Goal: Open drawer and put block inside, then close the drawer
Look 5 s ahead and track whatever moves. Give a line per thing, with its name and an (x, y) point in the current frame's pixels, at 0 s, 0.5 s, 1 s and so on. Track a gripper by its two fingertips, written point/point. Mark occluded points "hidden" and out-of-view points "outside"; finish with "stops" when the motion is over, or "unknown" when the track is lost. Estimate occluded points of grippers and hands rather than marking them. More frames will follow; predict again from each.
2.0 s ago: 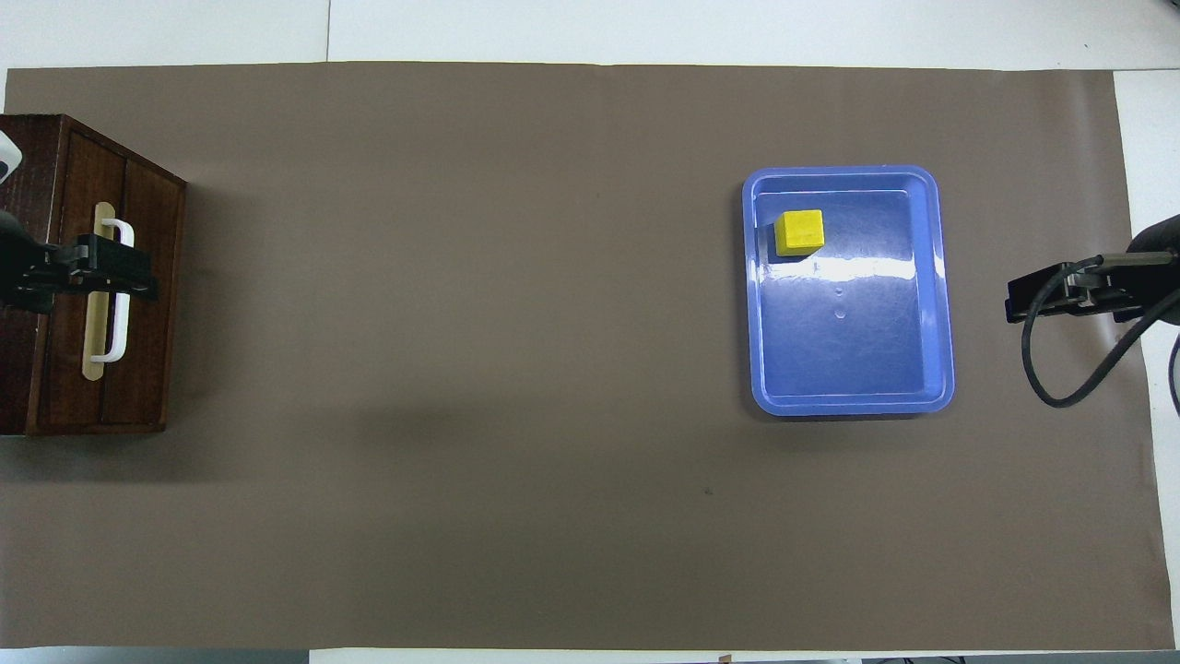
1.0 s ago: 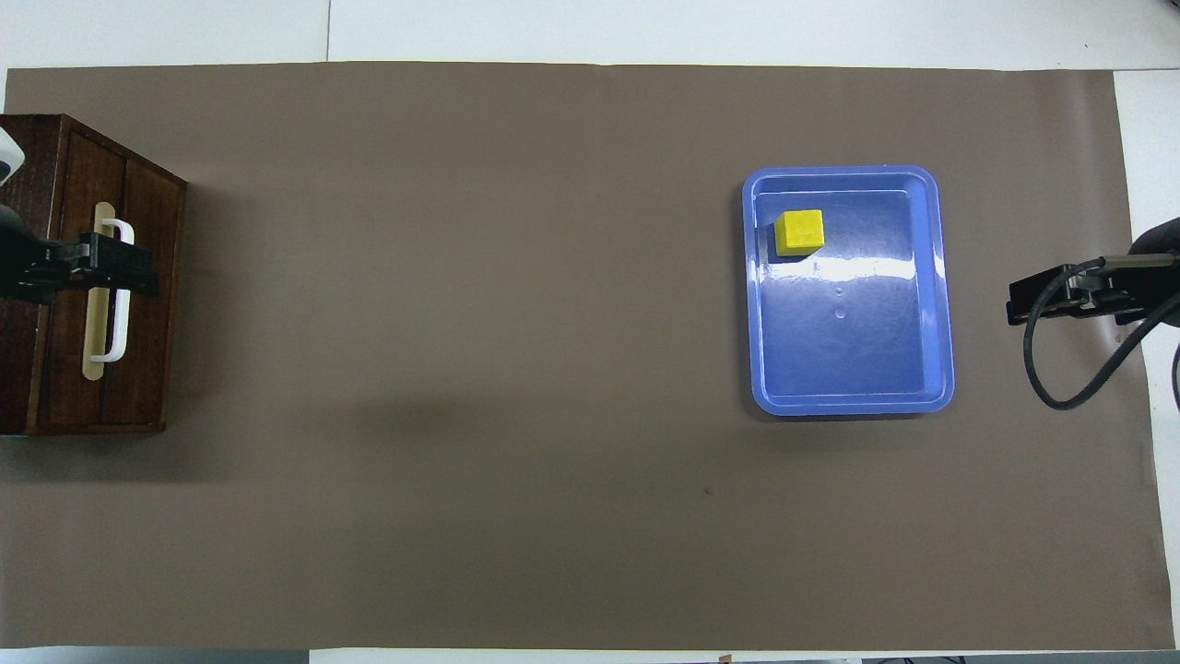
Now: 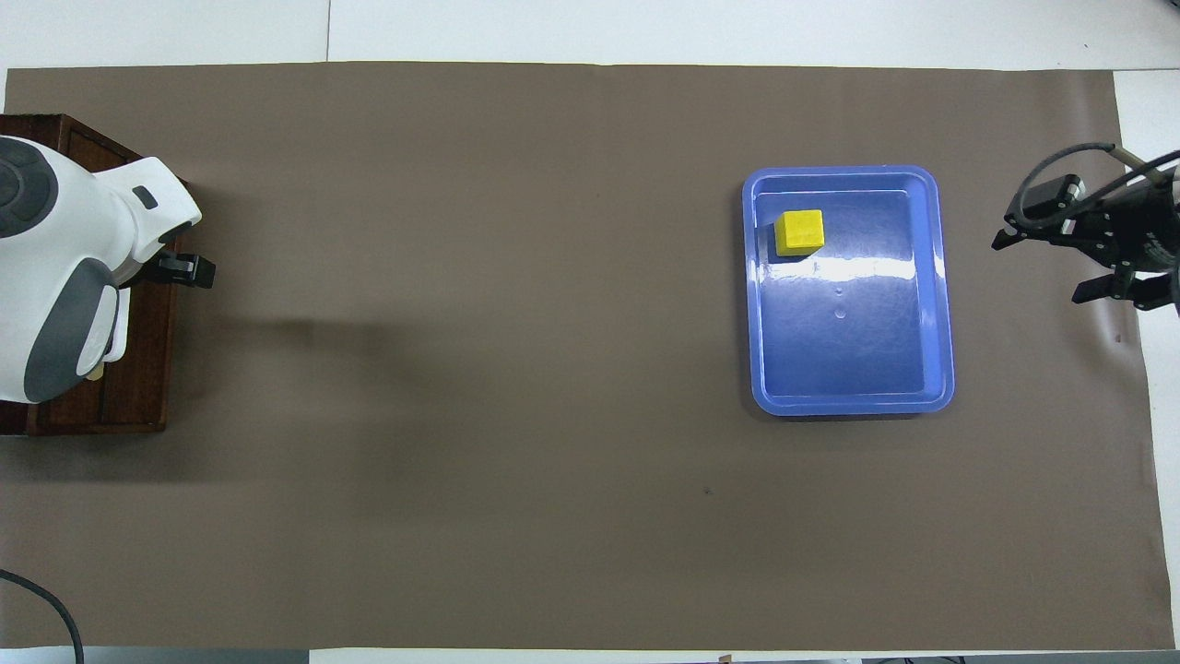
wooden drawer with white handle: (81, 282) (81, 282) (83, 282) (94, 282) (118, 282) (137, 282) stops
robot's left gripper: (189, 276)/(100, 262) (194, 284)/(110, 269) (203, 282)/(121, 266) (243, 274)/(163, 262) (294, 270)/(216, 263) (324, 274)/(248, 267) (321, 274)/(244, 269) (305, 258)/(220, 258) (268, 244)/(179, 271) (275, 230)/(210, 293) (278, 240)/(226, 313)
robot's right gripper: (1079, 292)/(1002, 244) (967, 240)/(935, 168) (882, 245)/(869, 177) (854, 250)/(847, 184) (845, 261)/(839, 198) (834, 264)/(829, 202) (827, 265)/(823, 204) (806, 260)/(804, 199) (804, 260)/(802, 200) (800, 251)/(800, 211) (800, 250)/(798, 213)

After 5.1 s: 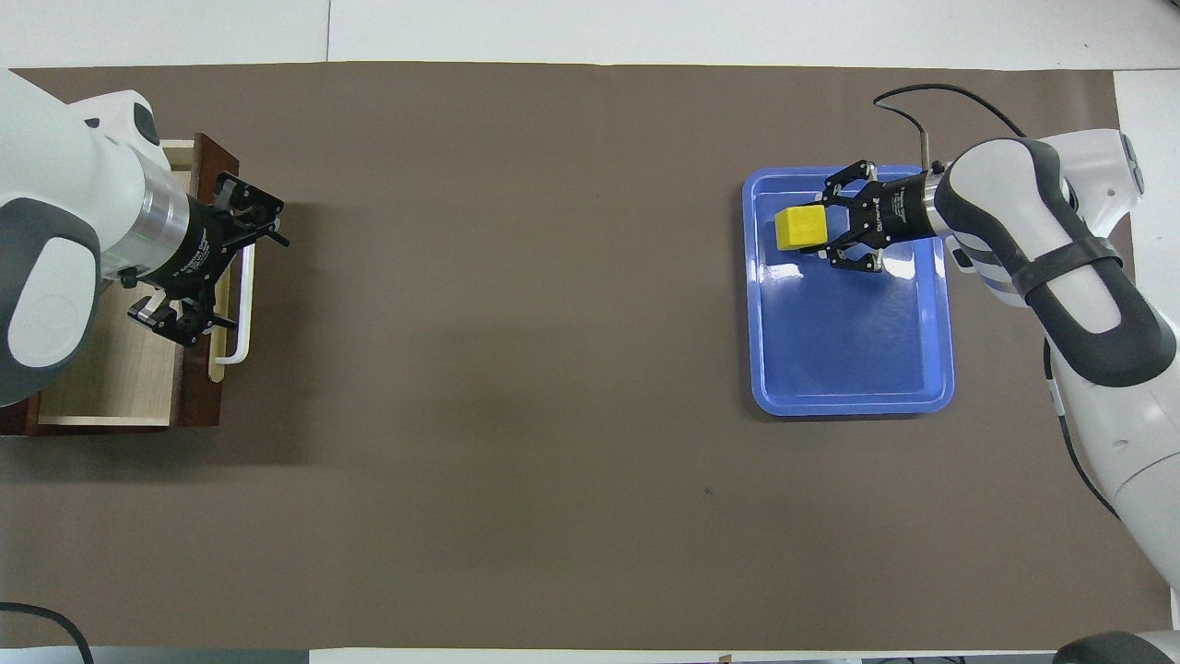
yellow block: (800, 227) (761, 184) (641, 202) (553, 218) (532, 227) (522, 243) (524, 246) (525, 247) (525, 247) (525, 247) (497, 242)
robot's left gripper: (278, 241)/(231, 317) (261, 222)/(248, 309) (310, 220)/(318, 303) (408, 197)/(427, 274) (482, 217)/(499, 293) (496, 208)/(513, 282) (499, 210)/(513, 278) (509, 227)/(517, 271) stops
robot's right gripper: (802, 247)/(799, 210) (768, 208)/(763, 167) (654, 226)/(646, 183) (543, 247)/(541, 203) (543, 253)/(542, 209) (524, 271)/(522, 227) (528, 272)/(526, 229) (532, 273)/(529, 229) (532, 272)/(530, 229) (540, 269)/(538, 218) (589, 244)/(589, 184)

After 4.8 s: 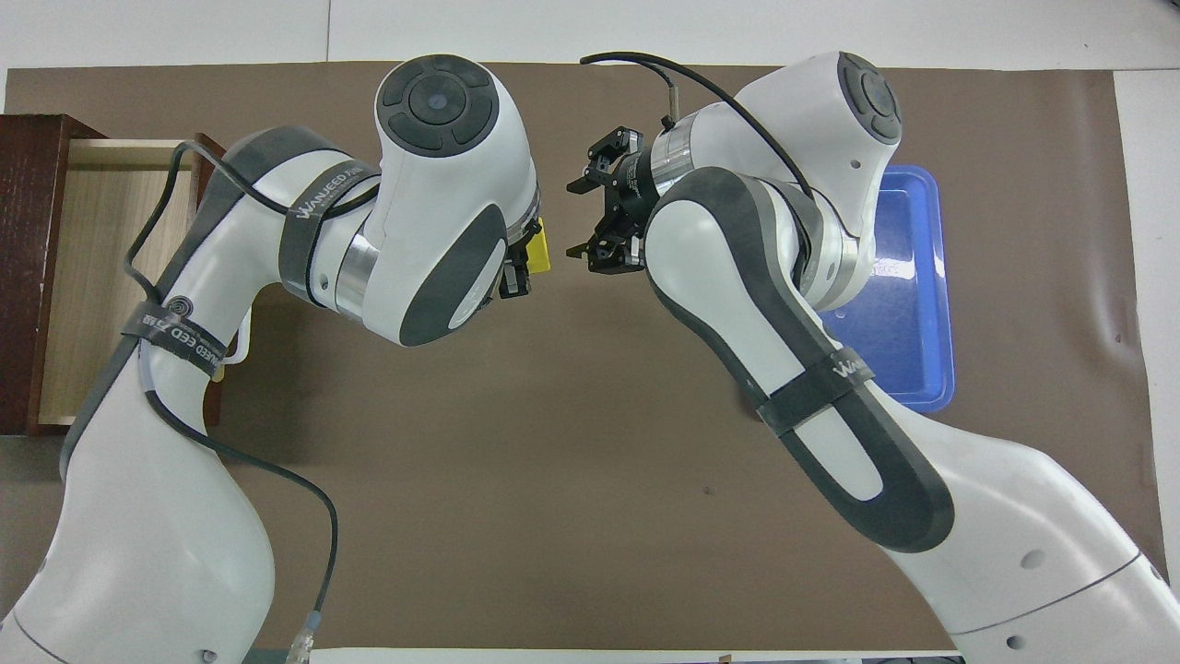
yellow block: (525, 247) (436, 231) (224, 210) (135, 246) (137, 292) (138, 314) (143, 314) (144, 314) (135, 314) hidden hidden
wooden drawer with white handle: (142, 282) (142, 282) (142, 282) (142, 282) (142, 282) (142, 282) (142, 282) (142, 282) (139, 284) (107, 282) (86, 282)
robot's left gripper: (510, 227)/(518, 270) (426, 212)/(432, 257) (216, 188)/(219, 239) (103, 222)/(104, 271) (131, 275)/(130, 320) (131, 293)/(130, 336) (124, 243)/(122, 323) (244, 237)/(232, 316) (219, 246)/(211, 320) (151, 244)/(148, 319) (93, 253)/(90, 329)
robot's right gripper: (574, 250)/(574, 190) (687, 238)/(675, 176) (911, 270)/(858, 222) (1045, 295)/(966, 289) (1087, 299)/(994, 300) (1098, 301)/(1003, 302) (1107, 293)/(1010, 295) (1109, 286)/(1011, 286) stops

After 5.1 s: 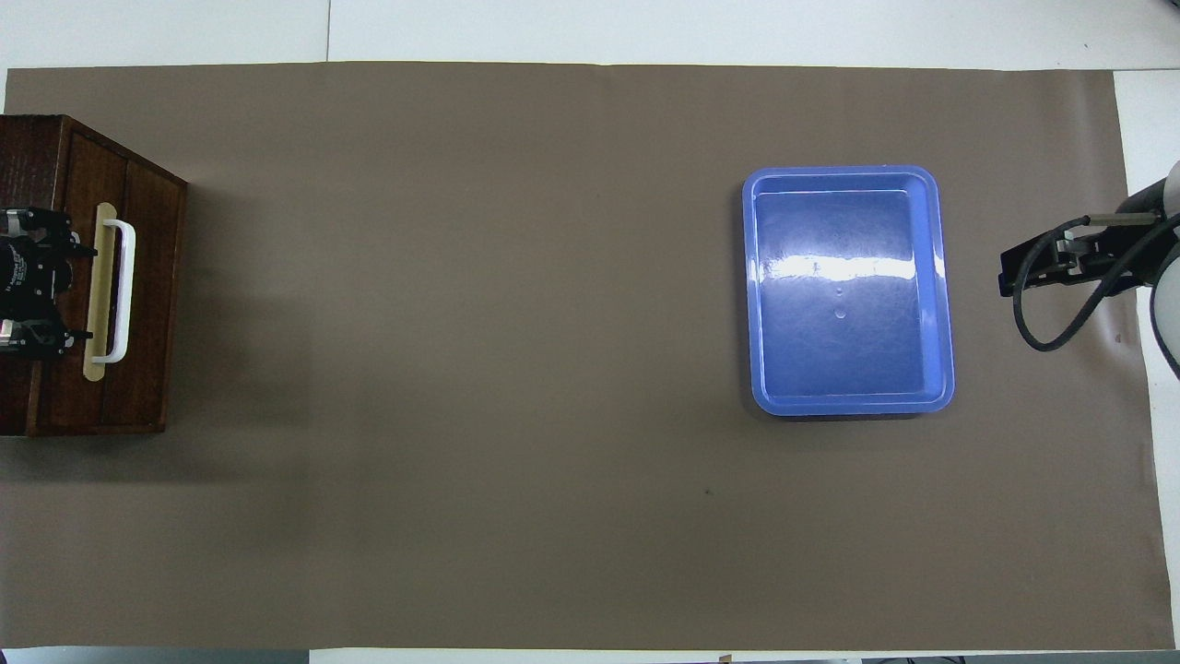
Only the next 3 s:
robot's left gripper: (85, 255)/(82, 331) (84, 255)/(78, 332) (122, 265)/(77, 345) (146, 289)/(62, 345) (176, 317)/(80, 338) (157, 304)/(59, 320) (158, 295)/(60, 308)

